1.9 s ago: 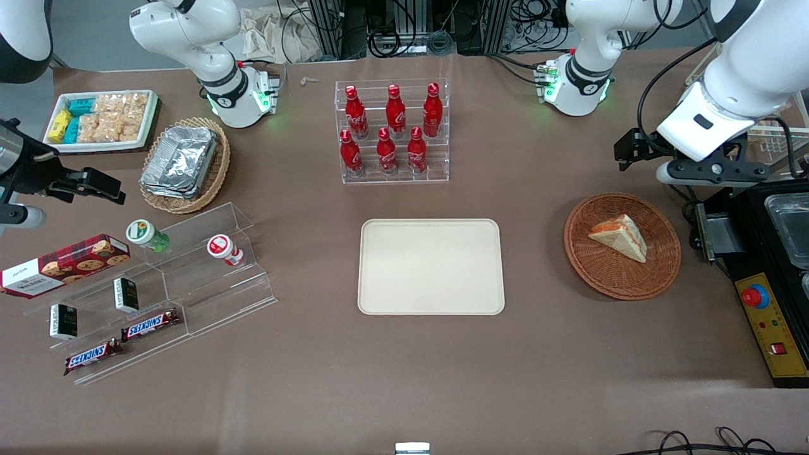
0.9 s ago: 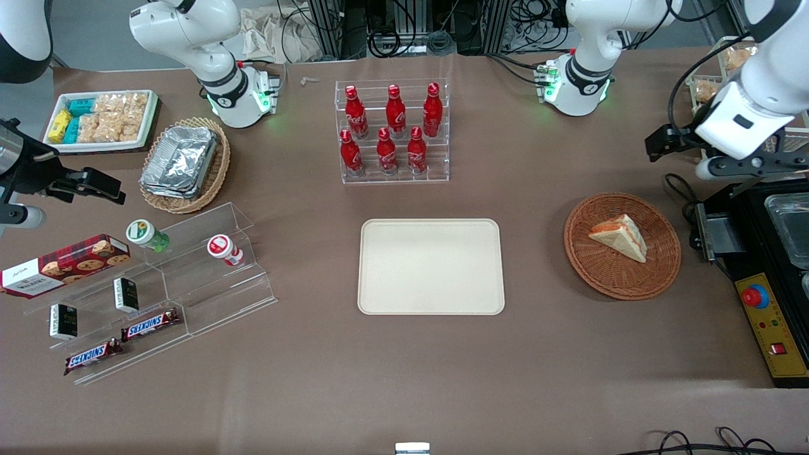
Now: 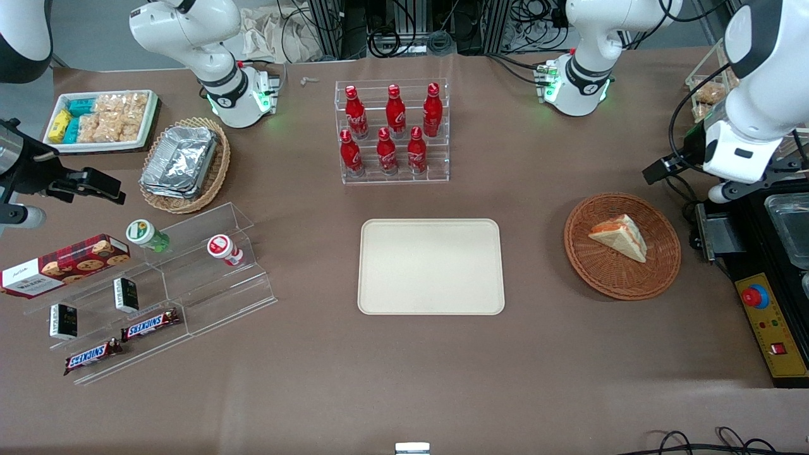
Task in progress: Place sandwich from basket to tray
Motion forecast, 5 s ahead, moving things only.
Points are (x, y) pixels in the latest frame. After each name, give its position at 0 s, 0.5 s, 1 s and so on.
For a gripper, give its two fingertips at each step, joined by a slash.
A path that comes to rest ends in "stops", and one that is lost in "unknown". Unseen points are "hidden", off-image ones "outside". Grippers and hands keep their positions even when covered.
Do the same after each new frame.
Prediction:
gripper: (650, 181)/(690, 163) (643, 201)/(676, 179) (640, 212)/(667, 189) (633, 223)/(656, 199) (622, 234)/(641, 208) (616, 236)/(634, 210) (612, 240)/(630, 214) (610, 241)/(627, 215) (611, 239)/(621, 222) (609, 237)/(613, 231) (614, 219)/(619, 214)

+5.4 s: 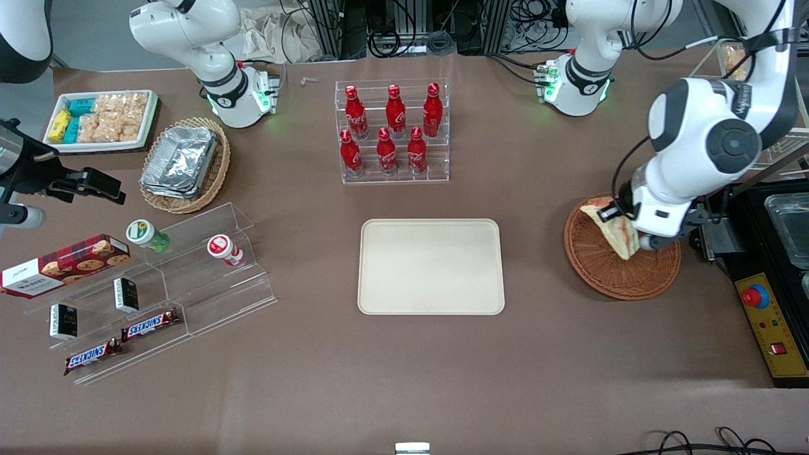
triangular sandwich: (613, 229) (573, 240) (534, 252) (495, 263) (489, 270) (479, 267) stops
gripper: (604, 215)/(611, 212) (566, 208)/(574, 207) (515, 214)/(522, 215) (493, 239)/(500, 240) (489, 249)/(496, 250) (478, 247)/(484, 248) (470, 251)/(497, 254) (499, 228)/(538, 234) (582, 207)/(630, 210) (661, 191)/(710, 191) (642, 183)/(691, 186)

